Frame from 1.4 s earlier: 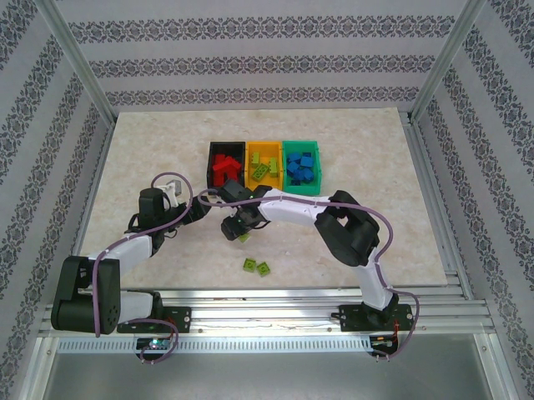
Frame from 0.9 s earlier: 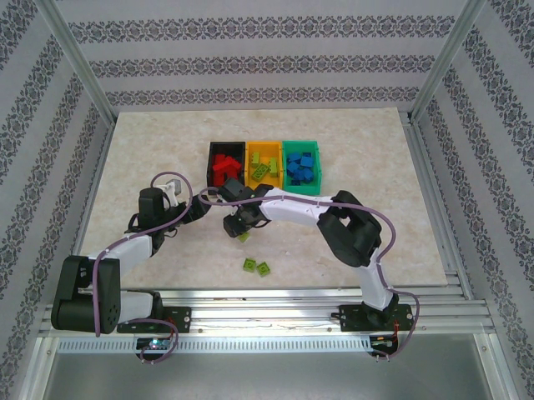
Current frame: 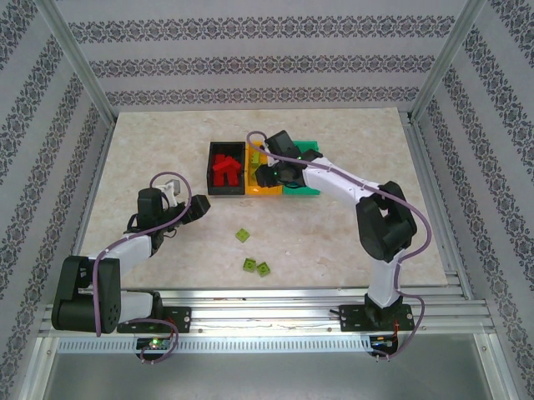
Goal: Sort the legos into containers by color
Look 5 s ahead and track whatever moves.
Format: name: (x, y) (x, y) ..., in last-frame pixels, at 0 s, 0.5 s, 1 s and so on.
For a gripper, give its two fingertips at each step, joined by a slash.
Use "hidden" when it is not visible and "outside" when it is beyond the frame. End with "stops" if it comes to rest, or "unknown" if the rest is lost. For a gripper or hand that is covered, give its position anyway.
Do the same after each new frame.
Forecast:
lime green square lego: (242, 235) (242, 235) (242, 235) hidden hidden hidden hidden hidden (259, 169) hidden (259, 169)
robot's right gripper: (261, 179)/(270, 177) (260, 175)/(274, 172) (255, 213)/(269, 206) (242, 235)/(256, 226) (236, 244)/(249, 234) (238, 241)/(246, 236) (238, 226)/(247, 221) (258, 177)/(267, 176) (254, 158)/(267, 157) (252, 174)/(267, 170) (257, 240)/(271, 233)

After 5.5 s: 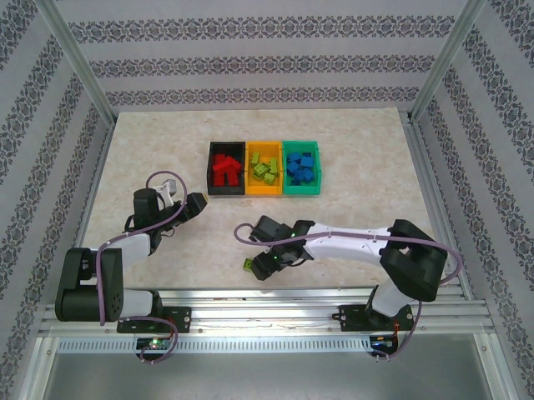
robot's right gripper: (259, 271)/(275, 260) (264, 271)/(273, 265) (263, 260)/(271, 256) (264, 196)/(273, 194) (264, 161)/(274, 161) (258, 167)/(273, 166) (256, 221)/(271, 215) (251, 252)/(266, 245) (241, 269)/(257, 260) (240, 269)/(252, 262) (243, 250)/(255, 244)

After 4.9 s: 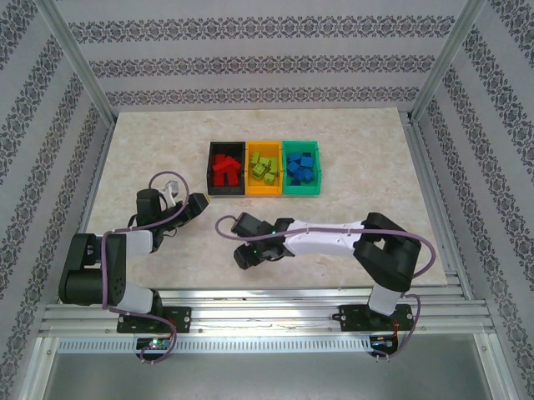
robot's left gripper: (195, 209)/(207, 199) (195, 208)/(208, 199) (196, 208)/(208, 199) (196, 209)/(208, 199) (193, 208)/(206, 199) (174, 204)/(193, 195) (151, 210)/(174, 199) (147, 216)/(170, 202) (146, 216)/(168, 202) (134, 207)/(160, 194) (150, 195)/(178, 191)
robot's right gripper: (242, 259)/(254, 253) (251, 190)/(264, 187) (263, 167)/(278, 167) (269, 180)/(284, 179) (301, 199)/(320, 195) (345, 191)/(375, 193) (360, 193)/(391, 202) (363, 186)/(393, 194) (346, 184)/(375, 185) stops

